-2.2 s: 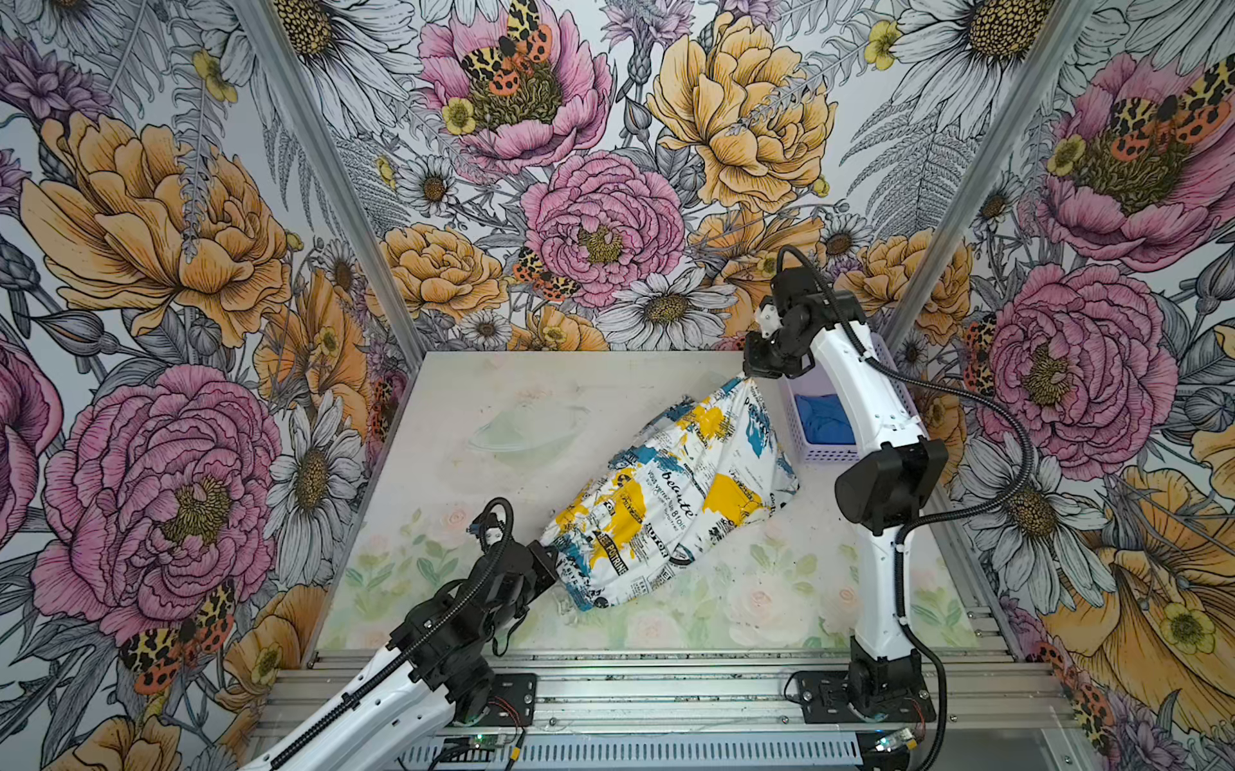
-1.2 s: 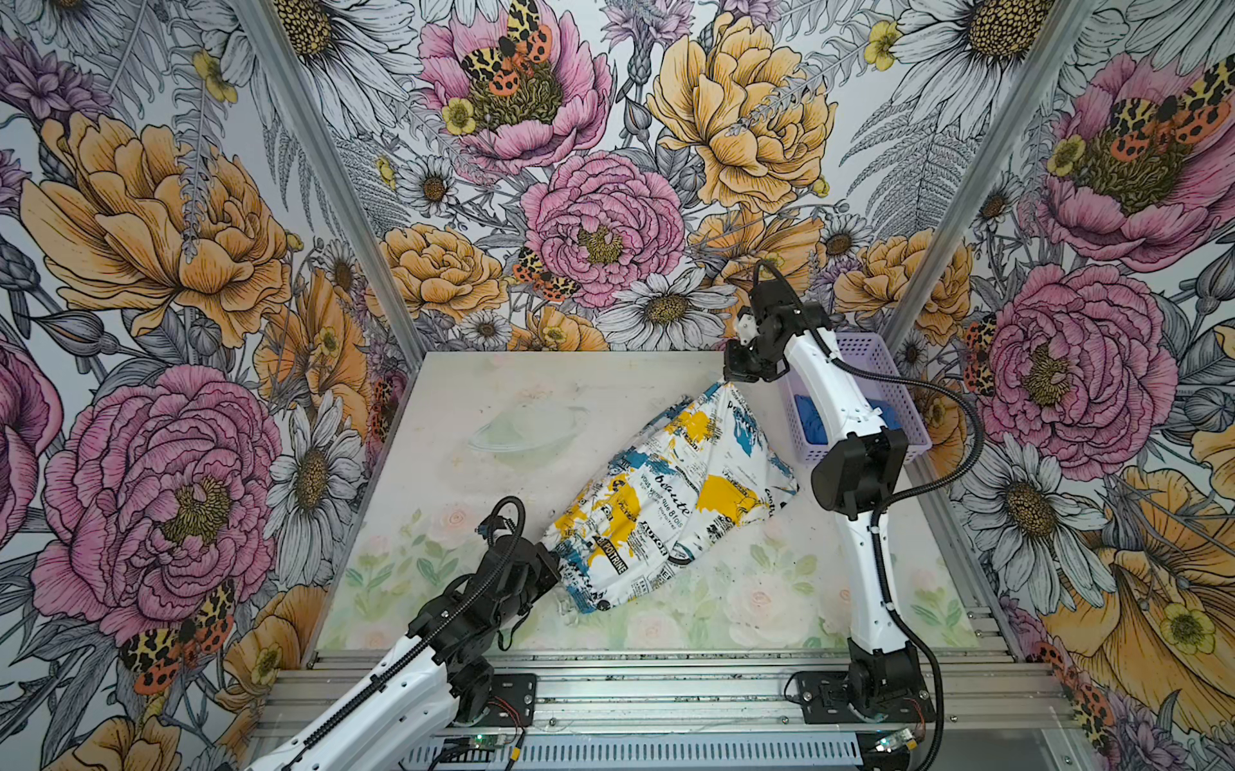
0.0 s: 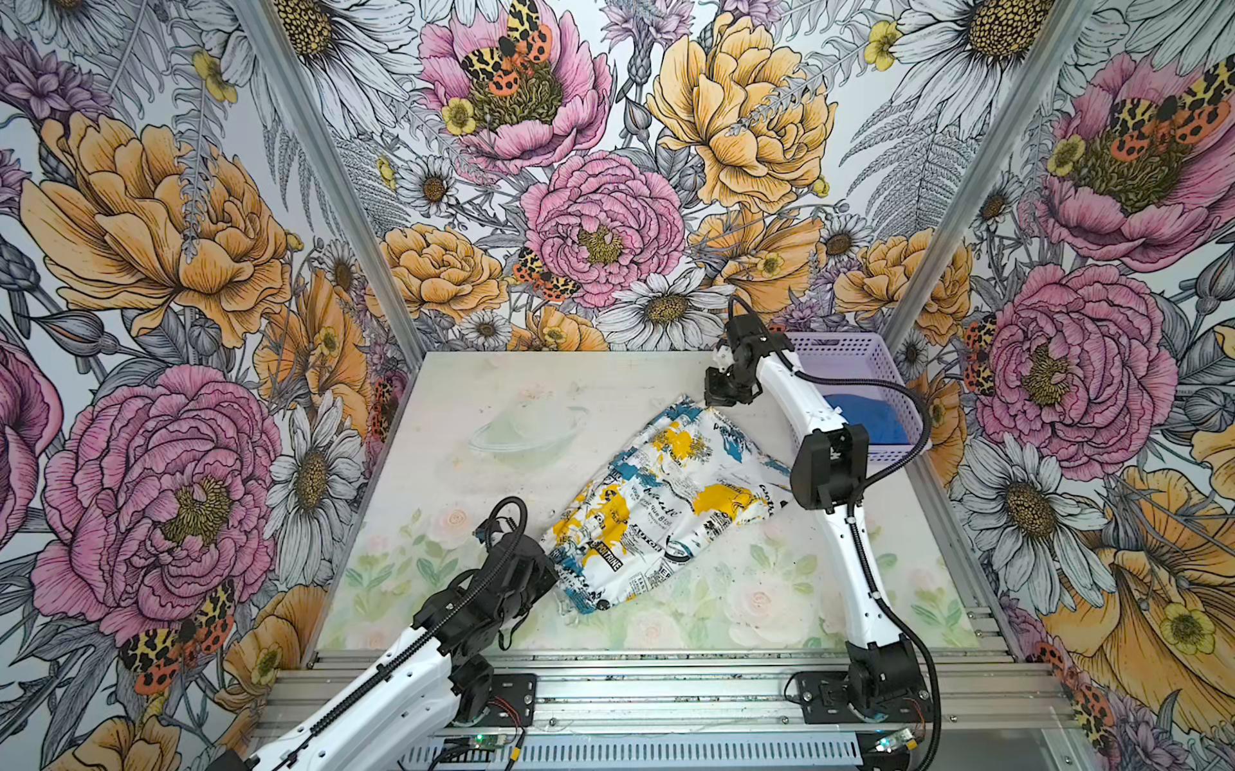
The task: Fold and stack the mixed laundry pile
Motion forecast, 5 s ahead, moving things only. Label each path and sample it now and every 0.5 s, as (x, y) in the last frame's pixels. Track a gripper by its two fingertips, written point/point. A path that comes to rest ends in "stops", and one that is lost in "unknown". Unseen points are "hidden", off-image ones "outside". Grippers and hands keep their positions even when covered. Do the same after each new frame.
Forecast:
robot's left gripper: (550, 565)/(551, 564) (544, 543)/(545, 543) (535, 541)/(535, 541) (532, 547)/(532, 547) (521, 562)/(529, 554) (506, 536)/(530, 515) (547, 535)/(572, 519) (538, 539)/(561, 524) (544, 508)/(565, 499) (549, 489)/(571, 484) (538, 477)/(567, 469)
robot's right gripper: (711, 401)/(711, 401) (717, 357)/(717, 357) (704, 356)/(704, 356) (684, 380)/(684, 380) (697, 371)/(712, 376) (710, 377)/(729, 381) (722, 442)/(742, 443) (735, 456)/(755, 457) (741, 468)/(762, 469) (746, 464)/(769, 466) (731, 437)/(755, 437)

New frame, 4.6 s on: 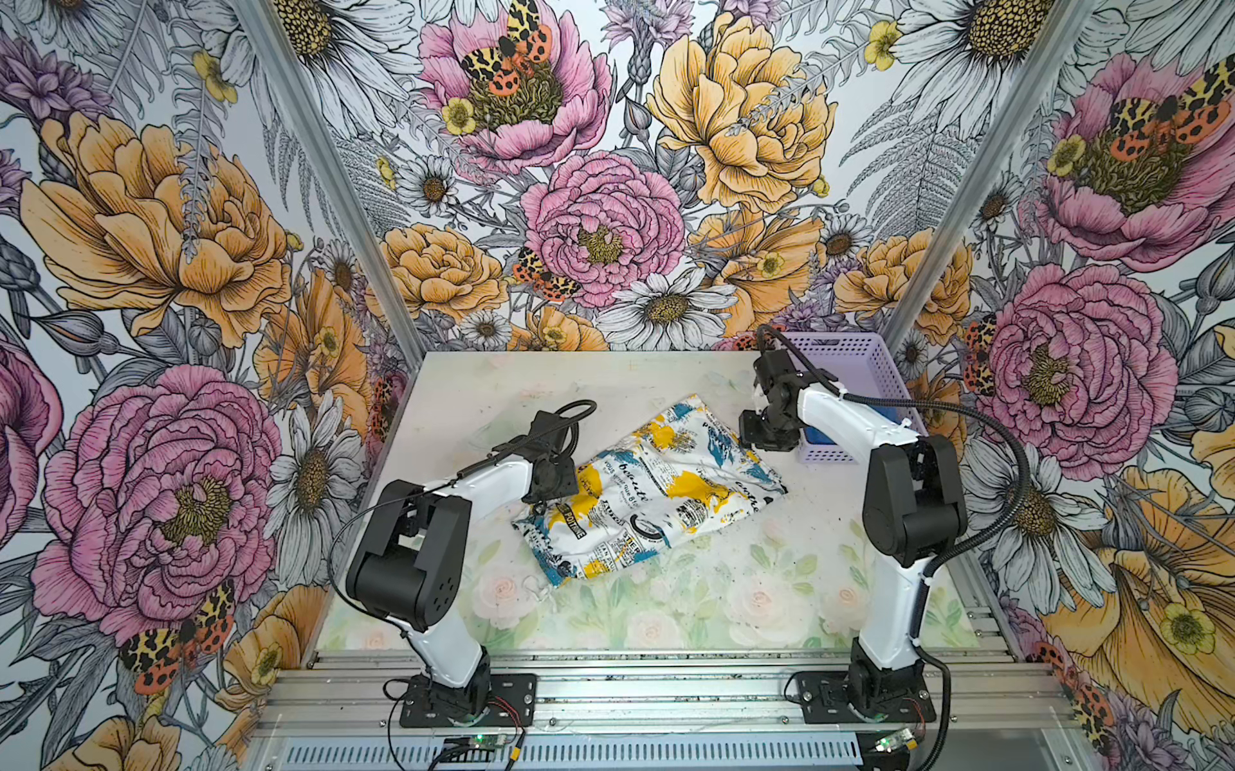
white, yellow and blue printed garment: (652, 493) (652, 493) (655, 493) (659, 506) (662, 511) (665, 511) (668, 513) stops
robot's left gripper: (547, 488)/(571, 483) (539, 496)/(567, 486) (548, 526)/(571, 517) (529, 519)/(558, 506) (518, 540)/(540, 526) (542, 536)/(556, 531) (509, 523)/(541, 509) (520, 533)/(552, 522) (530, 530)/(560, 522) (549, 521)/(565, 517) (560, 516)/(566, 515)
robot's right gripper: (742, 445)/(766, 447) (730, 441)/(754, 440) (740, 450)/(747, 450) (755, 486)/(761, 486) (759, 480)/(776, 480) (728, 478)/(745, 476) (705, 484)/(723, 481) stops

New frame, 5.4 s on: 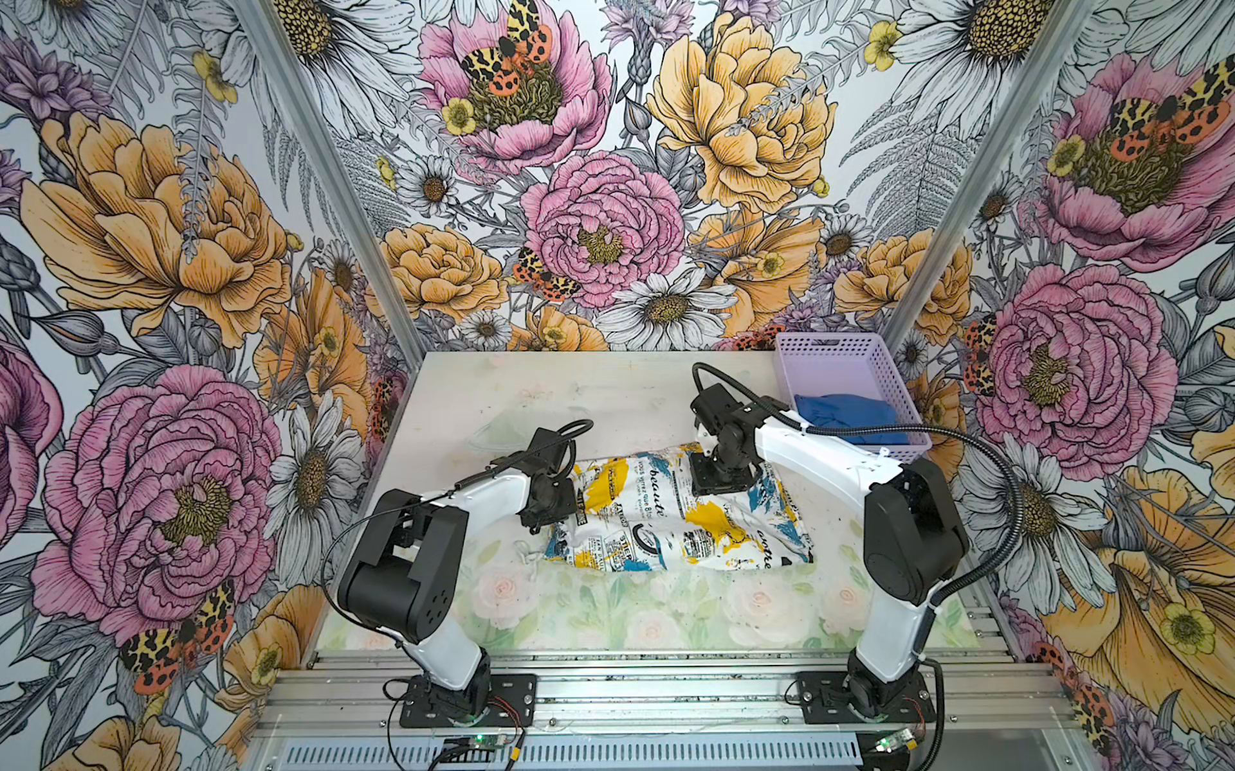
white, yellow and blue printed garment: (675, 511) (666, 509) (634, 517) (626, 523) (641, 523) (655, 525) (658, 525) (658, 524) (658, 524) (667, 524) (673, 525)
robot's left gripper: (562, 515)/(566, 514) (556, 485)/(559, 484) (536, 480)/(539, 479) (540, 485)/(544, 484) (596, 480)/(600, 479) (652, 486)/(655, 486) (666, 495)/(689, 489) (644, 483)/(685, 470) (580, 522)/(619, 505) (581, 524)/(621, 509) (600, 526)/(641, 517)
robot's right gripper: (695, 492)/(713, 491) (651, 498)/(664, 498) (601, 517)/(604, 517) (605, 501)/(615, 502) (696, 508)/(707, 510) (698, 517)/(708, 519) (697, 517)/(707, 519) (726, 508)/(743, 511) (687, 524)/(708, 521) (736, 539)/(753, 537) (730, 502)/(750, 502)

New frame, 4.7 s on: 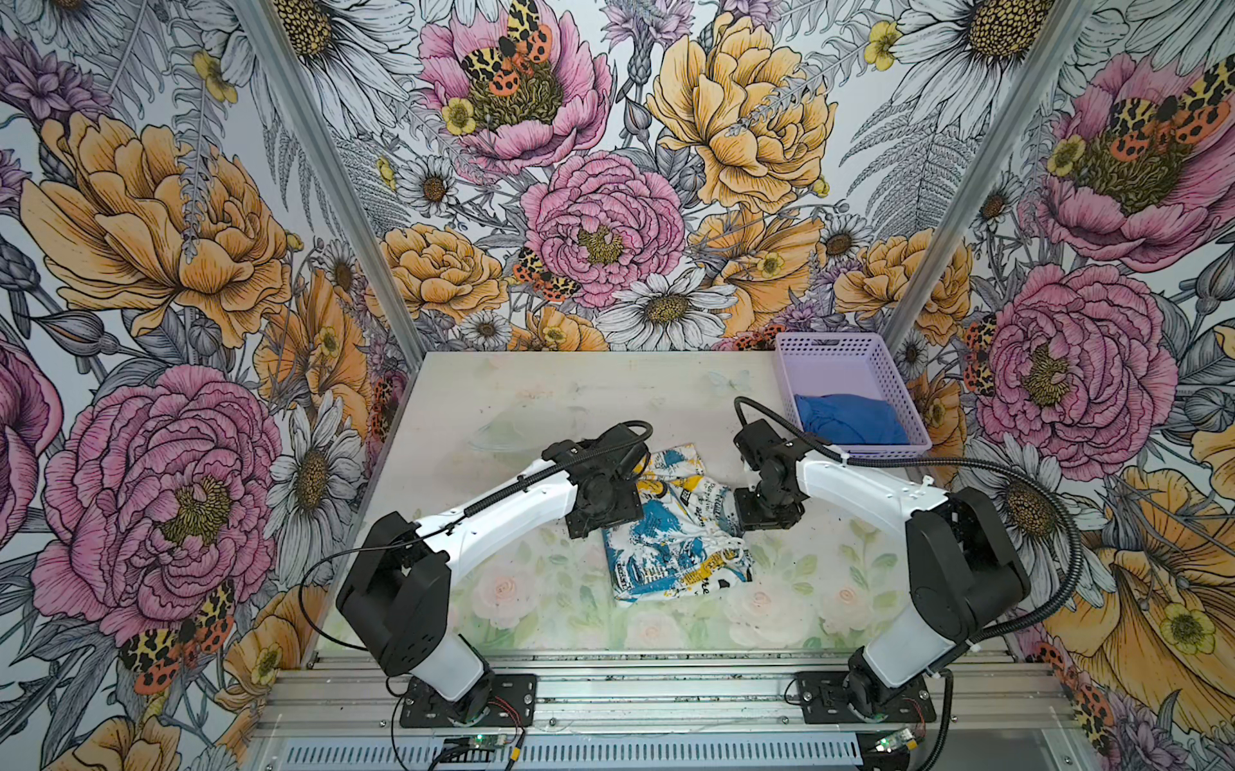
white, yellow and blue printed garment: (671, 524) (673, 526) (673, 526) (673, 526) (673, 526) (672, 526) (672, 526) (679, 526) (699, 520) (709, 517) (717, 515)
robot's left gripper: (591, 526)/(632, 514) (603, 525)/(644, 516) (592, 545)/(631, 536) (590, 548)/(629, 537) (588, 547)/(628, 536) (588, 547)/(628, 536) (577, 538)/(614, 525) (577, 521)/(614, 510) (590, 507)/(625, 500) (625, 496)/(658, 495) (628, 504)/(658, 506)
robot's right gripper: (742, 527)/(761, 526) (716, 501)/(734, 503) (702, 516)/(715, 517) (705, 518)/(705, 518) (714, 504)/(717, 505) (702, 518)/(704, 519) (707, 501)/(707, 501) (714, 486)/(714, 486) (740, 475)/(740, 475) (763, 490)/(763, 490) (771, 491)/(771, 491)

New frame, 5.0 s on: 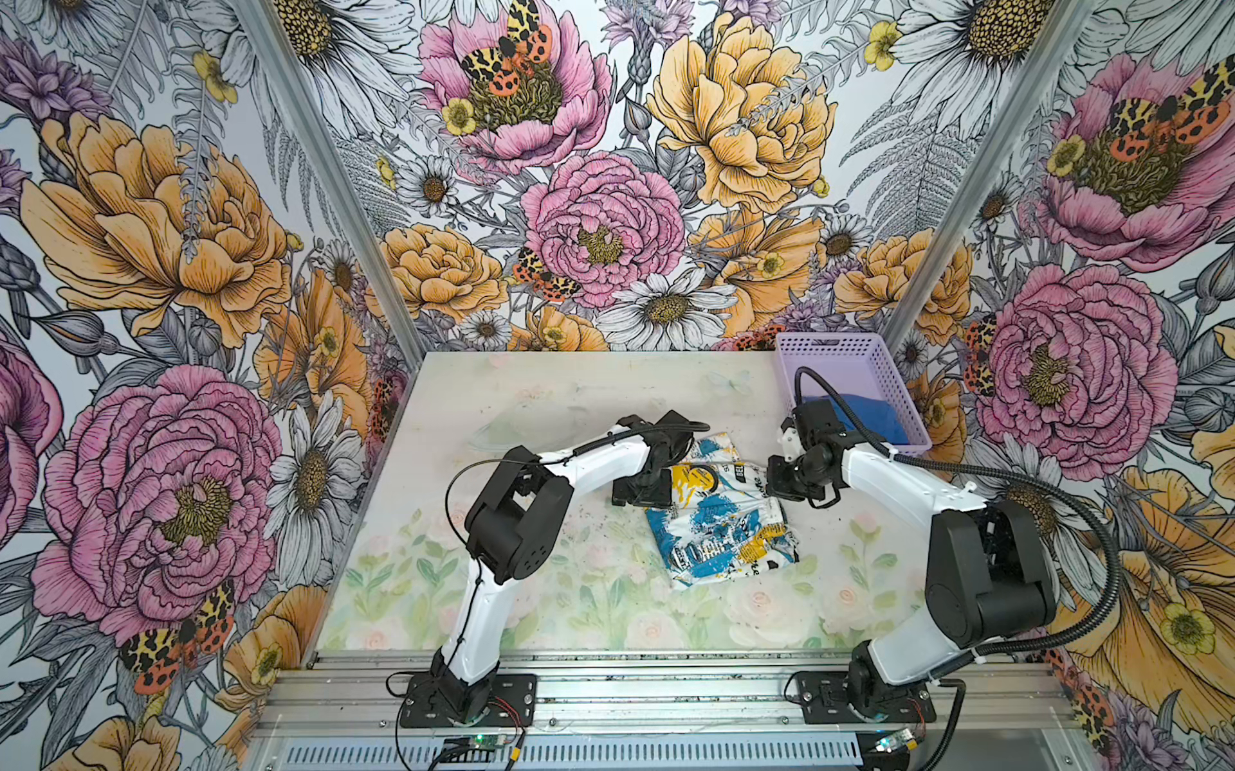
white, yellow and blue printed garment: (716, 515) (723, 514) (726, 513) (725, 512) (724, 511) (724, 511) (724, 512) (717, 506) (682, 511) (666, 520) (661, 519)
robot's left gripper: (628, 504)/(658, 506) (635, 511)/(662, 513) (635, 511)/(662, 513) (636, 511)/(662, 514) (636, 512)/(662, 514) (638, 497)/(669, 501) (695, 473)/(724, 483) (670, 468)/(695, 475) (626, 501)/(651, 503) (623, 500)/(655, 497) (634, 492)/(661, 491)
robot's right gripper: (771, 491)/(771, 491) (776, 491)/(776, 491) (774, 475)/(789, 477) (759, 508)/(767, 510) (773, 521)/(780, 522) (772, 521)/(780, 523) (771, 517)/(779, 518) (762, 498)/(770, 499) (723, 453)/(735, 454) (723, 470)/(743, 473) (718, 524)/(736, 525)

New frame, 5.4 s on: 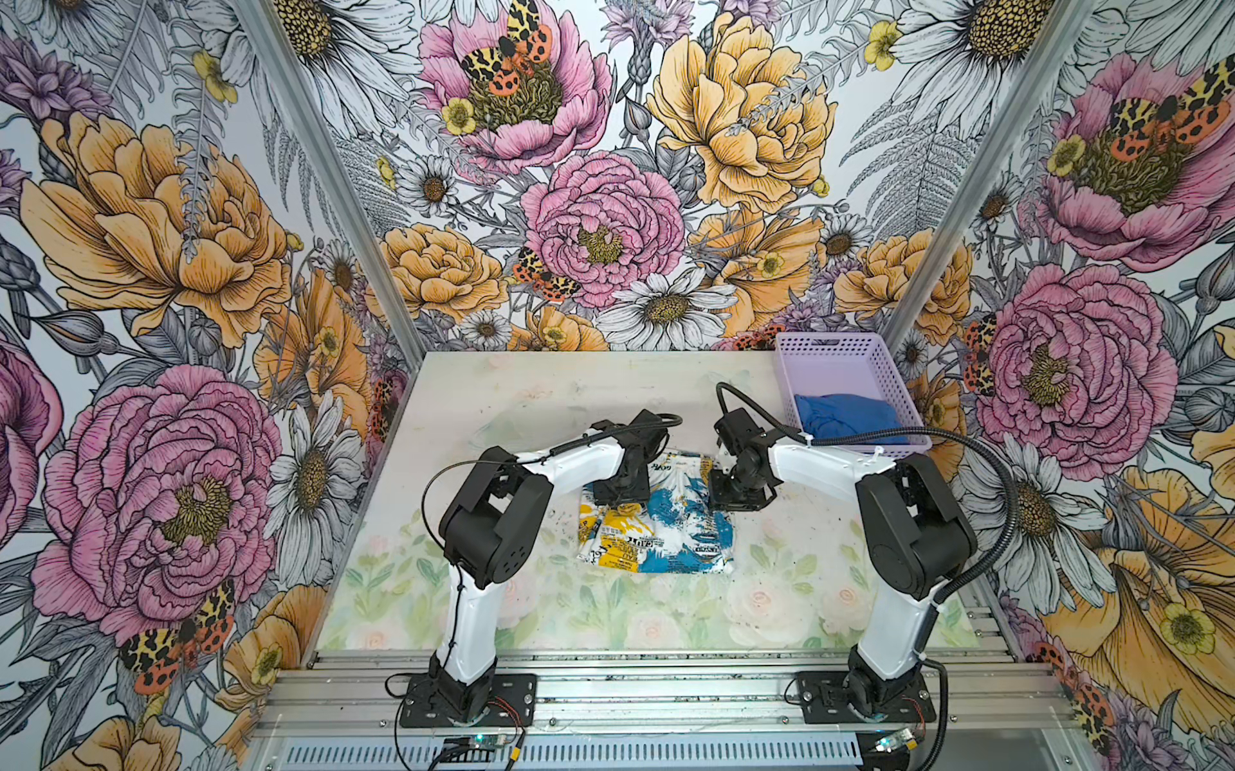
white, yellow and blue printed garment: (658, 517) (658, 518) (658, 518) (621, 505) (551, 491) (506, 492) (480, 498) (465, 500) stops
robot's left gripper: (609, 499)/(636, 497) (643, 484)/(687, 485) (641, 517)/(686, 518) (607, 508)/(650, 506) (530, 493)/(572, 488) (457, 497)/(502, 494) (447, 495)/(496, 492) (473, 495)/(511, 488) (479, 486)/(515, 476) (502, 458)/(549, 445) (518, 473)/(565, 459)
robot's right gripper: (711, 506)/(726, 507) (734, 477)/(759, 481) (744, 492)/(771, 498) (744, 491)/(771, 496) (740, 483)/(767, 489) (727, 478)/(754, 483) (723, 456)/(750, 462) (732, 442)/(760, 449) (747, 444)/(776, 452) (819, 395)/(853, 410) (844, 419)/(845, 419)

